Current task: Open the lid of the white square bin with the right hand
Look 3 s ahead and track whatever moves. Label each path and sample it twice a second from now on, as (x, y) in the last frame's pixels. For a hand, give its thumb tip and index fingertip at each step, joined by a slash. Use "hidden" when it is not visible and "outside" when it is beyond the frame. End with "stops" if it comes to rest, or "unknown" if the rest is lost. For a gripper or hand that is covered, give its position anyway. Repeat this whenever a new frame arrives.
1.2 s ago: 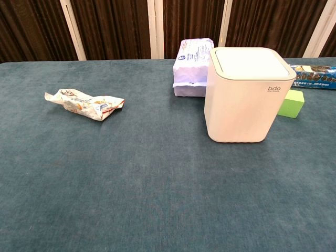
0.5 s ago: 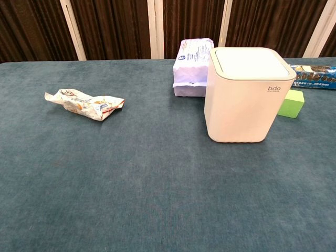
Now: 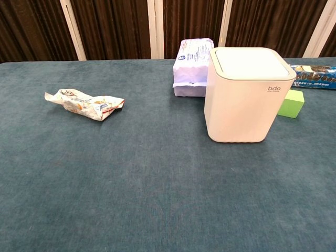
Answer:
white square bin with hinged lid: (246, 93) (246, 93) (246, 93) (246, 93) (246, 93) (247, 93) (247, 85)
black and white robot hand: outside outside (335, 79)/(287, 52) (306, 76)/(259, 58) (300, 75)/(257, 65) (301, 75)/(261, 72) outside

